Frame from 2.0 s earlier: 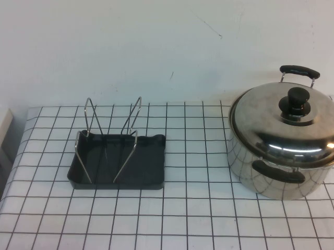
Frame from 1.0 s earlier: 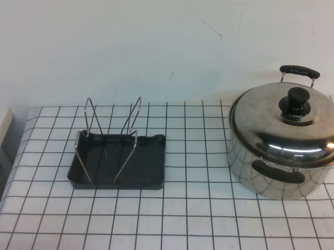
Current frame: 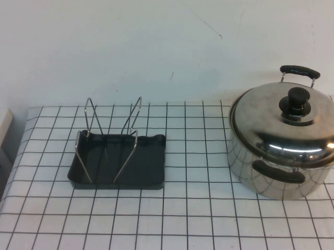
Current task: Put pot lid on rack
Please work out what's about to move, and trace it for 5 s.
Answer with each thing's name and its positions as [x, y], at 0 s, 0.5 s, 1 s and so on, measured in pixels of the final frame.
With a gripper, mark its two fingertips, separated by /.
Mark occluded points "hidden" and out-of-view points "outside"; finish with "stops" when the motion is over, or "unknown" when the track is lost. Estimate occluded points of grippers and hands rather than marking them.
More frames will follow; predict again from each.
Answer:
steel pot lid with black knob: [290, 121] [290, 121] [290, 121] [290, 121] [290, 121] [290, 121] [290, 121] [287, 116] [276, 90] [226, 103] [151, 142]
robot's left gripper: outside outside outside outside outside outside outside outside [12, 149]/[13, 148] [51, 147]/[53, 127] [73, 167]/[73, 157]
robot's right gripper: outside outside outside outside [287, 85]/[307, 71] [279, 86]/[302, 72] [273, 99]/[293, 84] [276, 97]/[287, 87] [289, 54]/[302, 43] [207, 65]/[217, 34] [147, 124]/[155, 84]

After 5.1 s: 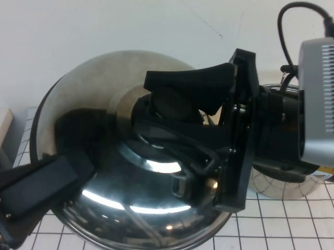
steel pot lid with black knob: [136, 150] [96, 153] [78, 169] [86, 119] [101, 104] [104, 103] [112, 105] [114, 116] [110, 123] [108, 125] [106, 125]
robot's left gripper: [74, 167]/[74, 160] [75, 166]/[75, 164] [65, 149]/[65, 149] [86, 46]/[86, 46] [109, 74]/[109, 74] [109, 66]/[109, 66] [123, 71]/[123, 71] [131, 84]/[131, 84] [126, 96]/[142, 83] [110, 102]/[130, 90] outside
robot's right gripper: [144, 124]/[151, 85] [133, 127]/[141, 91] [152, 120]/[161, 65] outside outside outside outside outside outside outside outside

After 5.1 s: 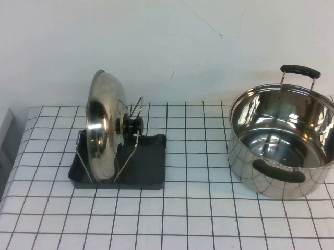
robot's left gripper: outside outside [32, 221]/[32, 221] [35, 229]/[35, 229] [35, 229]/[35, 229] [1, 237]/[2, 237] outside outside outside outside outside

